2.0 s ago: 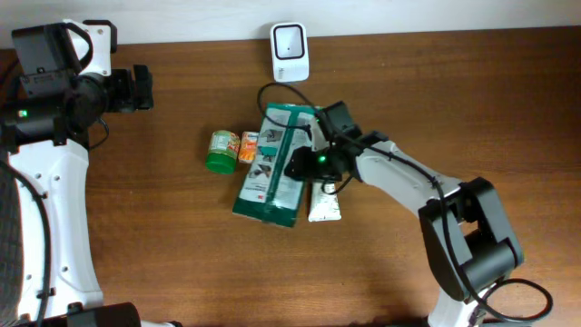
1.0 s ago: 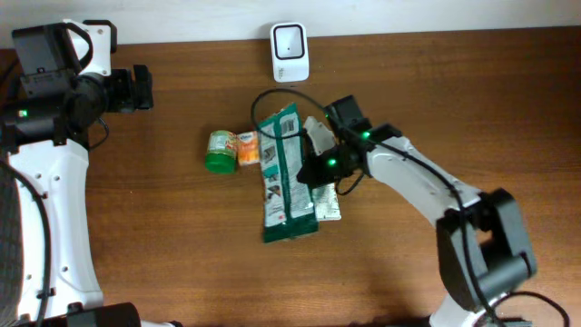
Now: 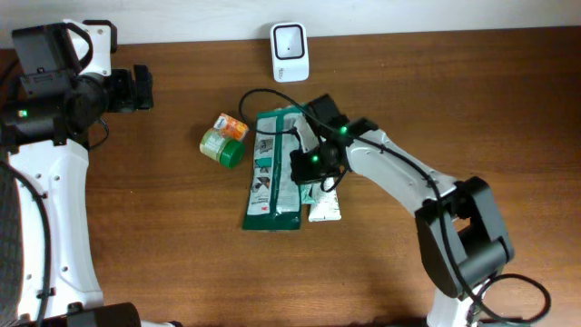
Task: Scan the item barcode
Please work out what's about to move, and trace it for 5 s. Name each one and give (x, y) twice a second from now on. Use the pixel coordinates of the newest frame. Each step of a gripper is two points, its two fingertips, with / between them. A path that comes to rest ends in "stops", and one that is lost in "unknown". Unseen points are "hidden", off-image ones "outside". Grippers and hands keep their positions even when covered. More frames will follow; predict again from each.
large green and white pouch: (275, 169) (279, 175) (273, 174) (247, 170) (245, 170) (240, 169) (239, 169) (239, 169) (242, 166) (239, 163) (242, 167)
jar with green lid: (222, 147) (222, 147) (220, 147) (210, 145) (208, 141) (206, 140) (205, 140) (205, 140) (205, 138) (191, 142) (185, 147)
small orange box: (231, 127) (231, 127) (228, 126) (219, 120) (218, 120) (216, 118) (216, 118) (216, 118) (214, 117) (195, 118) (187, 119)
robot's left gripper: (97, 79)/(150, 79) (97, 79)/(150, 79) (97, 79)/(150, 79) (97, 80)/(151, 79) (97, 80)/(151, 79) (97, 80)/(151, 79) (108, 86)/(160, 86) (210, 186)/(210, 186) (221, 197)/(221, 197) (236, 203)/(236, 203) (236, 203)/(236, 203)
robot's right gripper: (293, 179)/(293, 179) (293, 177)/(293, 177) (289, 176)/(289, 175) (270, 183)/(270, 183) (258, 173)/(279, 176) (266, 176)/(266, 176) (266, 176)/(266, 176) (267, 177)/(267, 177) (252, 169)/(269, 173) (247, 163)/(258, 165) (246, 170)/(246, 170)

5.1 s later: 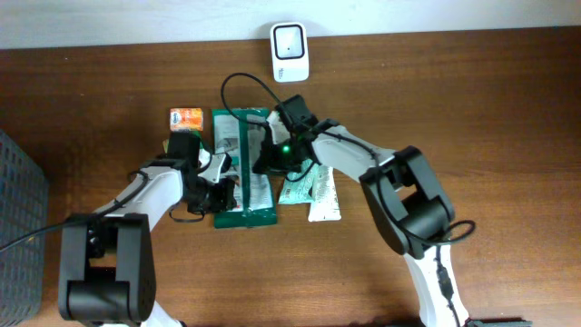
large green and white pouch: (243, 168) (282, 153) (320, 139) (352, 103) (345, 37) (329, 45) hidden (458, 158) (454, 161) stops
robot's left gripper: (236, 206)/(236, 206) (216, 176)/(242, 175) (210, 176)/(247, 175) stops
robot's right gripper: (254, 170)/(254, 171) (301, 138)/(301, 138) (331, 135)/(331, 135) (368, 116)/(368, 116) (334, 45)/(334, 45) (343, 49)/(344, 49) (459, 112)/(460, 112) (463, 141)/(492, 162) (428, 96)/(467, 99) stops

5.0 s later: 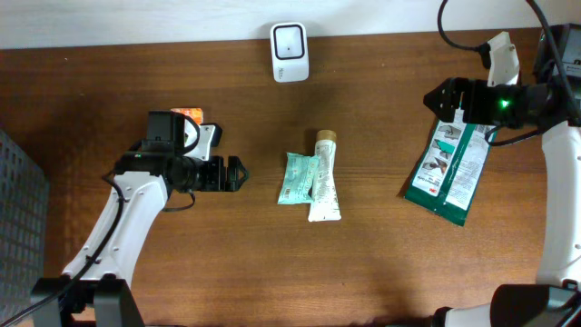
white tube with gold cap: (324, 176) (324, 176) (324, 176) (324, 176) (330, 174) (339, 147) (333, 114) (319, 38) (316, 35) (317, 49) (395, 98)
robot's left gripper: (209, 176)/(246, 175) (202, 176)/(241, 176) (200, 172)/(236, 172) (194, 128)/(228, 130) (187, 128)/(229, 131) stops
robot's right gripper: (426, 100)/(465, 102) (405, 103)/(444, 101) (369, 130)/(402, 131) (321, 171)/(342, 171) (330, 179)/(330, 179) (338, 155)/(338, 155) (332, 120)/(332, 120) (329, 59)/(329, 59) (321, 44)/(321, 44) (318, 56)/(319, 56) (394, 99)/(394, 99)

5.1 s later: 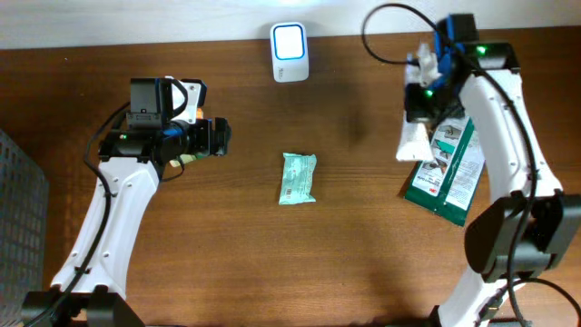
white tube with gold cap: (415, 109) (451, 165) (459, 175) stops
small teal packet: (298, 178) (298, 178) (298, 178) (308, 170) (335, 151) (351, 140) (346, 141) (329, 109) (306, 33) (288, 16) (315, 14)
robot's right gripper: (413, 118)/(413, 118) (431, 163)/(450, 169) (333, 152)/(353, 155) (295, 175)/(310, 179) (301, 168)/(301, 168) (354, 141)/(355, 141) (355, 143)/(355, 143) (333, 110)/(333, 110) (312, 51)/(312, 51) (293, 16)/(293, 16) (290, 29)/(290, 29)

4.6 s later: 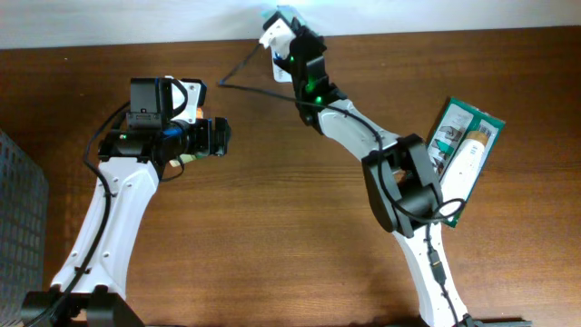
small teal packet: (286, 18) (323, 13) (371, 35) (445, 139) (439, 149) stops
jar with green lid: (186, 151) (186, 151) (186, 151) (186, 151) (186, 151) (186, 151) (186, 151) (188, 151) (191, 150) (202, 152) (244, 163)
robot's left gripper: (186, 128)/(229, 131) (186, 128)/(229, 131) (186, 128)/(229, 131) (186, 128)/(229, 131) (186, 128)/(229, 131) (186, 128)/(229, 131) (186, 128)/(229, 131) (169, 125)/(212, 128) (157, 127)/(187, 147) (189, 150)/(212, 165) (237, 160)/(263, 157)
robot's right gripper: (291, 25)/(291, 25) (290, 30)/(290, 30) (396, 70)/(396, 70) (448, 144)/(454, 148) (432, 116)/(459, 127) (353, 117)/(380, 120) (351, 115)/(379, 117) (320, 116)/(348, 113) stops

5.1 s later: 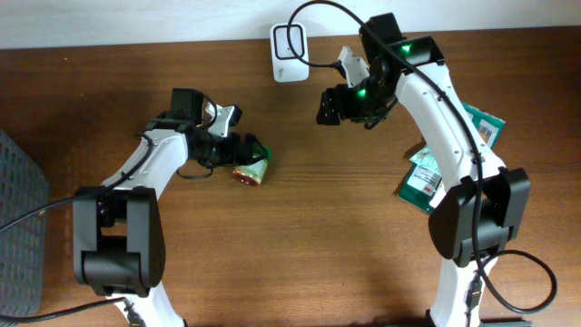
jar with green lid: (252, 165) (251, 163) (250, 163) (255, 149) (259, 134) (260, 119) (244, 104) stops
robot's left gripper: (237, 157)/(267, 154) (147, 123)/(184, 113) (130, 125)/(172, 120) stops
robot's right gripper: (319, 120)/(348, 118) (270, 138)/(304, 138) (238, 146)/(276, 154) (246, 155)/(268, 159) (261, 156)/(282, 148) (240, 100)/(263, 89) (212, 96)/(241, 72) (242, 75)/(278, 51) (241, 96)/(274, 75) stops

